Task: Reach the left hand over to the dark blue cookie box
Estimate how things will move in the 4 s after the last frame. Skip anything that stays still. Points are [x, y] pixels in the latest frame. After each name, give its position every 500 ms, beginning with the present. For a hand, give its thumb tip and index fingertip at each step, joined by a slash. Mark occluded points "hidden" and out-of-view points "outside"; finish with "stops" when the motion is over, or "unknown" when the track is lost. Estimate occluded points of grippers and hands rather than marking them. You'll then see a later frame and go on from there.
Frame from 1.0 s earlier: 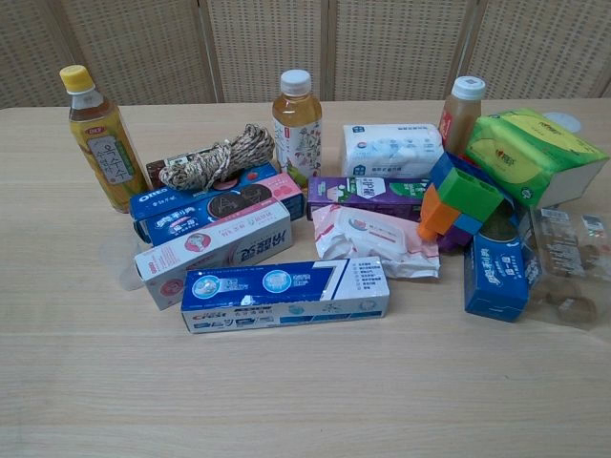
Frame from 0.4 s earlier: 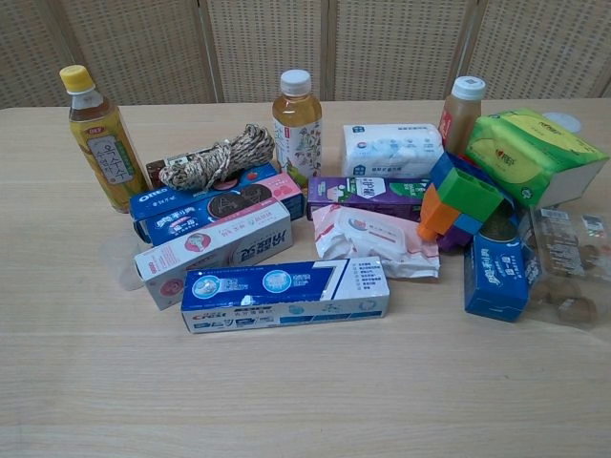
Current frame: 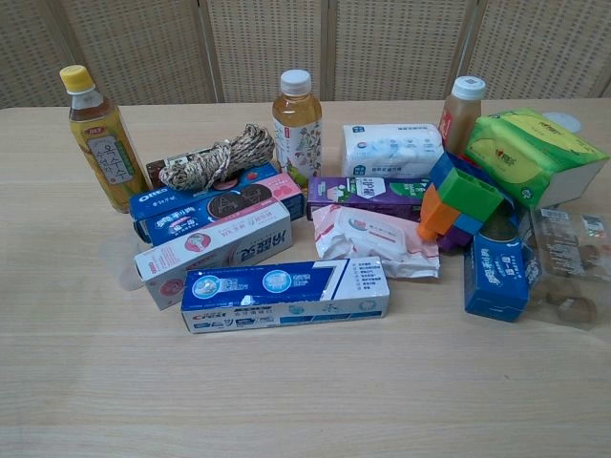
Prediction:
clear plastic cup: [122, 263] [122, 263] [122, 263] [122, 263] [122, 263] [122, 266] [115, 275] [102, 272] [86, 208]
dark blue Oreo box: [205, 199] [205, 199] [205, 199] [210, 197] [215, 195] [208, 198] [198, 204] [186, 212] [186, 212]
blue and pink Oreo box: [226, 213] [226, 213] [226, 213] [227, 212] [231, 211] [226, 213] [218, 218] [208, 224] [208, 224]
bundle of braided rope: [218, 159] [218, 159] [218, 159] [221, 158] [224, 158] [219, 162] [207, 168] [197, 173] [197, 172]
left robot hand: outside [1, 252]/[48, 183] [73, 266]/[116, 203] [116, 289]/[158, 229] [126, 290]/[164, 235] [123, 290]/[156, 246] [119, 287]/[135, 257] [113, 282]/[122, 255] [100, 221]/[107, 193]

